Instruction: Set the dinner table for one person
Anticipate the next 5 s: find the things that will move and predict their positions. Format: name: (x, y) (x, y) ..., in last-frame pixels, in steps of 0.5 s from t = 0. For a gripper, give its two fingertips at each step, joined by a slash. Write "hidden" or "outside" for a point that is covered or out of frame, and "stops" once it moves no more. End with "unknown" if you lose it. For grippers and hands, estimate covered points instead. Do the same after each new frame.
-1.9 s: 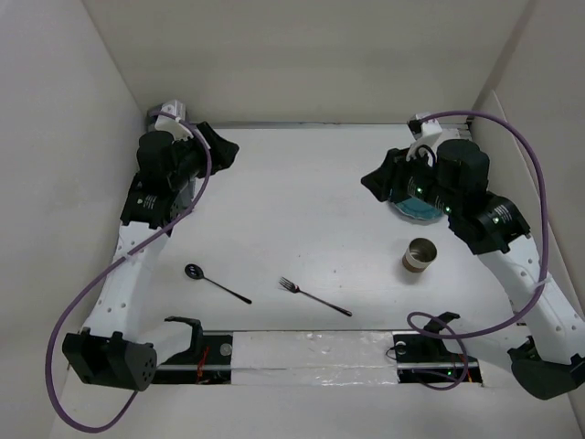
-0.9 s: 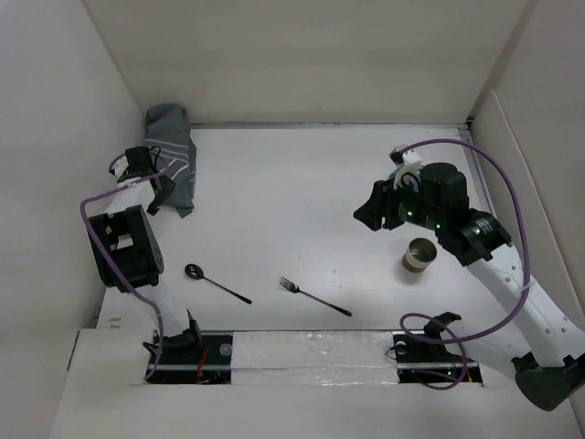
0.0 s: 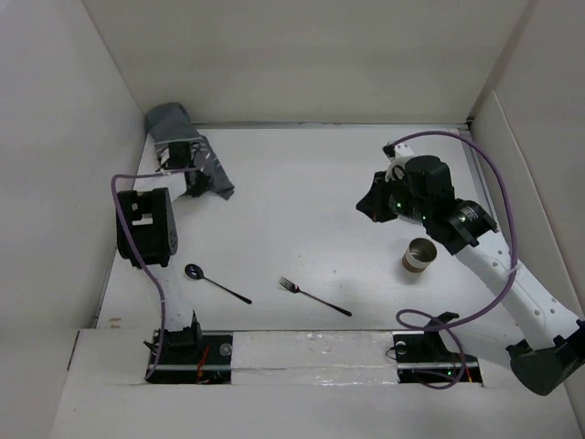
gray striped cloth placemat: (186, 154) (203, 164) (213, 170) (213, 170) (213, 169) (211, 166) (209, 163) (208, 157) (210, 135) (242, 155) (285, 188)
robot's left gripper: (208, 189)/(209, 187) (242, 196)/(255, 189) (207, 222)/(219, 205) (217, 223)/(226, 203) (223, 215)/(228, 202) (225, 209)/(226, 205) (218, 192)/(219, 189) (216, 196)/(217, 194) (203, 151)/(205, 148) (223, 101)/(231, 100) (206, 198)/(220, 194)
robot's right gripper: (356, 205)/(356, 205) (340, 192)/(357, 190) (288, 195)/(304, 196) (269, 183)/(283, 191) (262, 179)/(274, 189) (269, 178)/(281, 188) (268, 174)/(274, 179) (258, 178)/(265, 184) (255, 150)/(255, 150) (293, 115)/(293, 115) (334, 208)/(334, 208)

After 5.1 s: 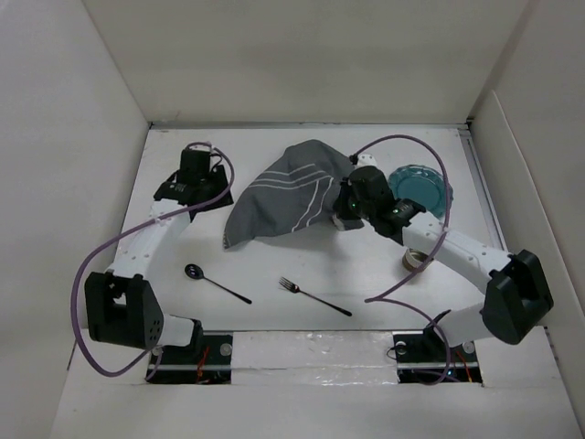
gray striped cloth placemat: (292, 194) (308, 202) (308, 202) (308, 202) (308, 202) (305, 199) (292, 208) (291, 209) (291, 209) (291, 211) (269, 182)
robot's left gripper: (213, 203)/(229, 200) (217, 258)/(234, 244) (225, 253)/(234, 240) (228, 251)/(233, 244) (228, 245)/(229, 243) (210, 207)/(211, 205) (195, 202)/(197, 200) (198, 214)/(200, 212) (196, 212)/(198, 210) (195, 209)/(197, 208) (156, 99)/(158, 97)
robot's right gripper: (335, 205)/(335, 205) (346, 230)/(358, 230) (362, 228)/(362, 228) (367, 236)/(370, 237) (372, 239)/(387, 241) (366, 252)/(376, 254) (345, 259)/(364, 267) (332, 275)/(347, 282) (332, 266)/(343, 272) (342, 270)/(342, 270) (384, 138)/(384, 138)

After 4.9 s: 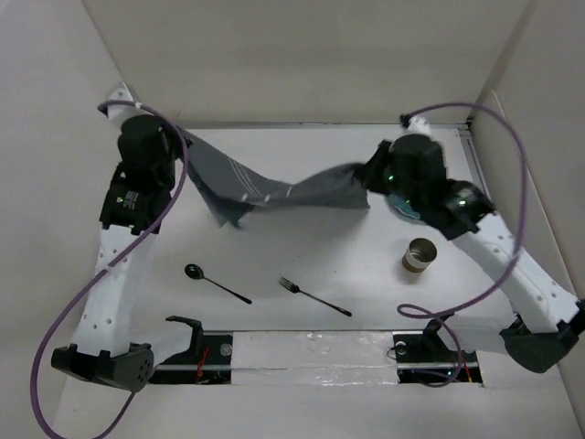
gray striped cloth placemat: (265, 185) (291, 167) (283, 130) (282, 133) (289, 194) (294, 199) (294, 204) stops
teal plate: (420, 192) (420, 192) (420, 192) (420, 192) (420, 192) (420, 192) (420, 192) (420, 192) (420, 192) (414, 182) (415, 157)
robot's left gripper: (173, 128)/(176, 126) (143, 75)/(146, 72) (172, 83)/(174, 81) (184, 151)/(185, 149) (203, 229)/(205, 227) (204, 240)/(206, 239) (200, 217)/(209, 209) (231, 194)/(234, 192) (250, 207)/(261, 204) (249, 201)/(261, 197) (245, 173)/(260, 169)
robot's right gripper: (359, 171)/(359, 171) (422, 91)/(422, 91) (379, 71)/(379, 71) (379, 144)/(379, 144) (375, 226)/(375, 226) (381, 241)/(381, 241) (379, 204)/(389, 208) (445, 201)/(456, 217) (433, 208)/(441, 223) (431, 209)/(431, 209) (444, 171)/(444, 171)

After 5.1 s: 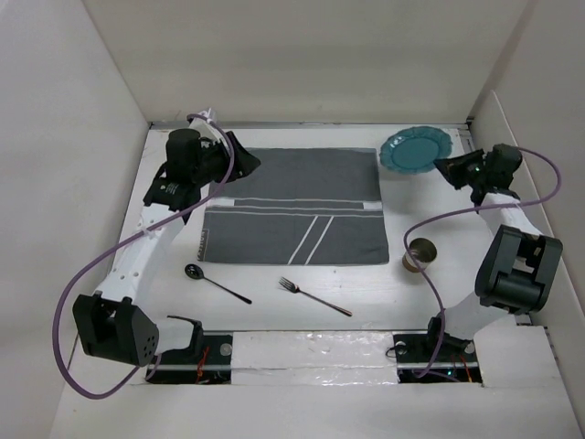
teal plate: (416, 150) (290, 186) (286, 196) (288, 201) stops
metal cup with brown base: (420, 255) (420, 255) (420, 255) (420, 255) (420, 255) (420, 255) (420, 252) (402, 216) (371, 160) (365, 164) (363, 163)
robot's left gripper: (244, 165)/(259, 161) (235, 174)/(250, 170) (231, 181)/(246, 177) (234, 182)/(249, 178) (241, 186)/(244, 186) (246, 198)/(253, 197) (247, 197)/(254, 195) (248, 196)/(255, 195) (253, 195)/(258, 194) (257, 187)/(264, 187) (250, 178)/(259, 177)
robot's right gripper: (434, 161)/(434, 161) (320, 181)/(320, 181) (311, 191)/(311, 191) (316, 193)/(326, 199) (398, 186)/(398, 186) (410, 231)/(426, 237) (407, 238)/(415, 241) (415, 210)/(415, 210) (369, 152)/(369, 152) (357, 160)/(357, 160) (343, 157)/(357, 157)

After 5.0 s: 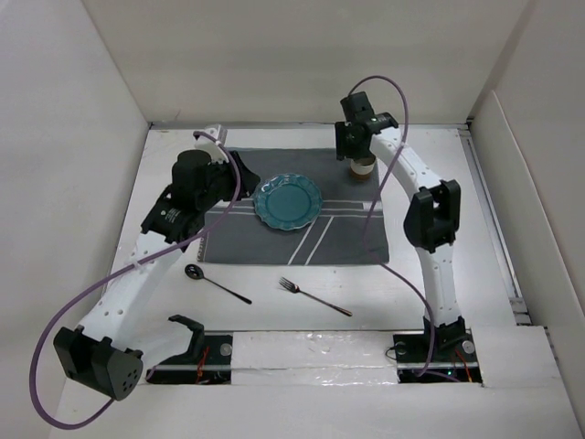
dark metal fork: (314, 296) (314, 296) (314, 296) (313, 297) (283, 284) (241, 232) (237, 214) (234, 210) stops
robot's left gripper: (249, 178)/(259, 177) (244, 141)/(247, 141) (232, 123)/(240, 121) (231, 125)/(239, 124) (226, 130)/(234, 128) (236, 170)/(246, 168) (231, 179)/(242, 177) (229, 181)/(240, 179) (223, 173)/(231, 171) (197, 156)/(206, 153) (190, 164)/(201, 161)
robot's right gripper: (343, 157)/(357, 157) (324, 228)/(324, 228) (311, 294)/(321, 284) (309, 296)/(314, 292) (292, 293)/(292, 293) (238, 223)/(238, 223) (238, 206)/(238, 206) (236, 206)/(236, 206) (241, 192)/(243, 192) (221, 276)/(232, 267) (215, 287)/(223, 276)

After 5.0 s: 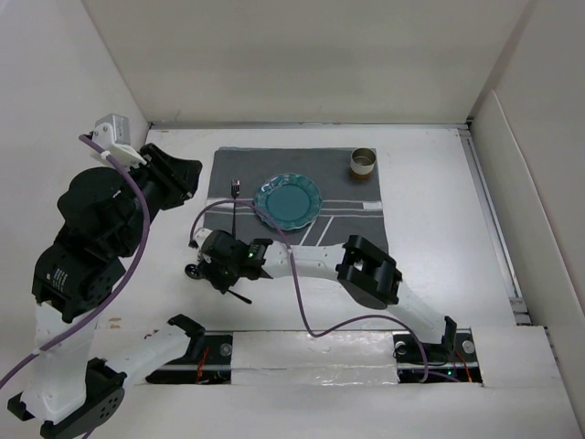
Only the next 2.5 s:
dark metal spoon: (217, 284) (223, 292) (294, 229) (341, 195) (341, 204) (342, 207)
robot's left gripper: (191, 164)/(201, 161) (185, 164)/(196, 161) (205, 166)/(221, 161) (240, 162)/(256, 159) (246, 166)/(263, 163) (241, 165)/(269, 161)
robot's right gripper: (215, 287)/(224, 276) (215, 289)/(215, 289) (297, 186)/(297, 186) (342, 195)/(342, 195) (342, 202)/(342, 202) (336, 196)/(351, 197)

